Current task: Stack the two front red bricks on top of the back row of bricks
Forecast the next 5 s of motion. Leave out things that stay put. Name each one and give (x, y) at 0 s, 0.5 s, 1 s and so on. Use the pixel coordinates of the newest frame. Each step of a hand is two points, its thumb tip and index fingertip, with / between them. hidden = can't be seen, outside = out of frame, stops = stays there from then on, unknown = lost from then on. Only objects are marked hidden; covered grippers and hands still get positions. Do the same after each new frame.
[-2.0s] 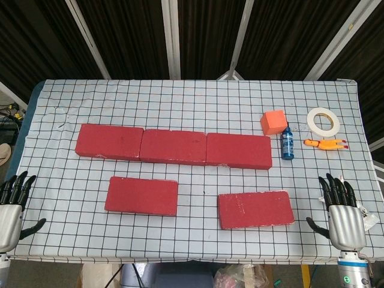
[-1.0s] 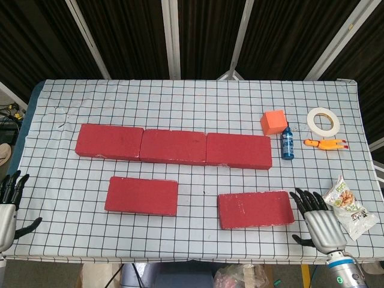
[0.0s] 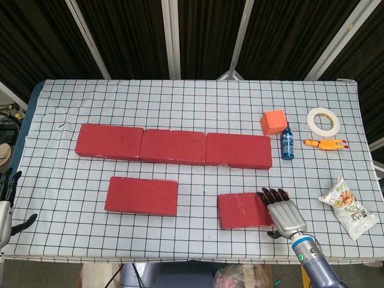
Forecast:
scuffed red brick: (256, 209) (256, 209) (256, 209) (256, 209) (256, 209) (256, 209) (256, 207) (255, 197) (243, 166) (219, 139) (206, 142)
left robot hand: (36, 215)/(20, 173) (33, 214)/(15, 172) (33, 214)/(15, 172) (33, 214)/(16, 172) (33, 214)/(17, 172) (34, 215)/(17, 172) (34, 215)/(17, 172) (33, 215)/(16, 172) (29, 211)/(11, 169) (29, 209)/(10, 167) (28, 208)/(10, 167)
right robot hand: (268, 233)/(258, 193) (264, 232)/(252, 193) (259, 231)/(247, 192) (255, 229)/(244, 190) (255, 228)/(244, 190) (255, 228)/(244, 190) (256, 226)/(244, 189) (254, 216)/(243, 177) (240, 185)/(232, 146) (215, 155)/(210, 118) (202, 157)/(197, 121)

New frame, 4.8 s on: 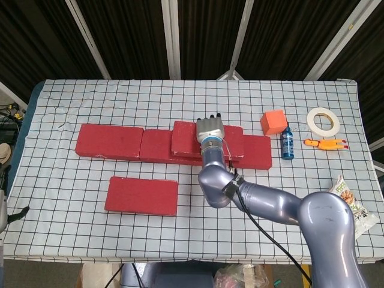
left robot hand: (28, 208)/(10, 167) (29, 208)/(11, 166) (28, 208)/(10, 167) (27, 208)/(8, 167) (27, 208)/(8, 167) (25, 208)/(5, 167) (28, 207)/(9, 166) (43, 210)/(32, 168) (67, 214)/(64, 170) (87, 219)/(97, 175) (105, 215)/(118, 175)
right robot hand: (204, 156)/(199, 119) (200, 158)/(195, 122) (200, 158)/(195, 123) (200, 159)/(194, 124) (200, 159)/(195, 123) (199, 158)/(196, 123) (204, 156)/(200, 117) (248, 157)/(247, 113) (302, 194)/(311, 149) (311, 229)/(325, 186) (314, 229)/(328, 186)

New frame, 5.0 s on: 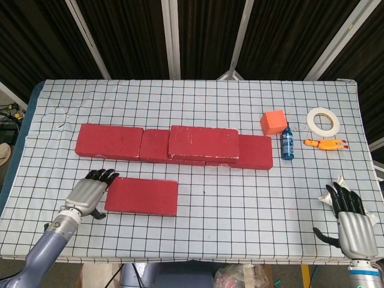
red brick: (142, 196) (142, 196) (142, 196) (144, 196) (144, 196) (145, 196) (145, 195) (146, 194) (141, 189) (132, 172) (125, 151)
left robot hand: (105, 215)/(118, 175) (126, 212)/(141, 173) (127, 210)/(140, 172) (130, 210)/(143, 172) (132, 212)/(146, 173) (131, 213)/(146, 175) (130, 213)/(145, 175) (131, 211)/(145, 175) (126, 206)/(140, 169) (116, 189)/(130, 151) (109, 167)/(123, 130)
right robot hand: (314, 229)/(328, 186) (315, 230)/(328, 187) (315, 229)/(328, 187) (316, 229)/(330, 187) (318, 228)/(332, 186) (319, 228)/(334, 186) (319, 228)/(334, 186) (318, 228)/(334, 186) (318, 227)/(333, 185) (320, 226)/(337, 185) (324, 223)/(342, 183)

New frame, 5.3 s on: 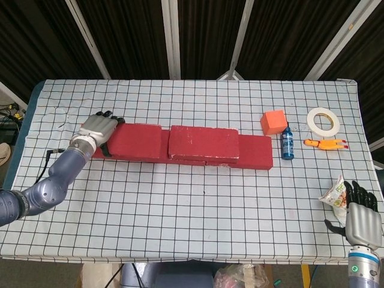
red brick: (124, 141) (125, 137) (129, 139) (131, 139) (133, 139) (135, 139) stops
left robot hand: (109, 155)/(124, 121) (111, 150)/(125, 116) (116, 151)/(130, 118) (119, 151)/(132, 119) (121, 151)/(134, 119) (124, 152)/(136, 120) (124, 152)/(136, 119) stops

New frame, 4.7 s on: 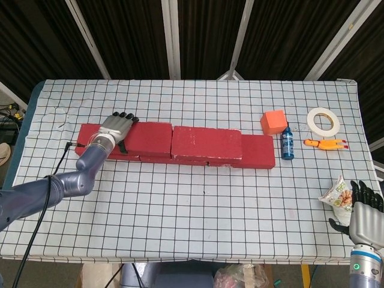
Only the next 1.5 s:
left robot hand: (126, 153)/(138, 119) (126, 151)/(138, 117) (103, 157)/(113, 116) (70, 200)/(70, 157)
right robot hand: (330, 220)/(352, 182) (331, 219)/(353, 182) (323, 217)/(341, 177) (317, 216)/(334, 176)

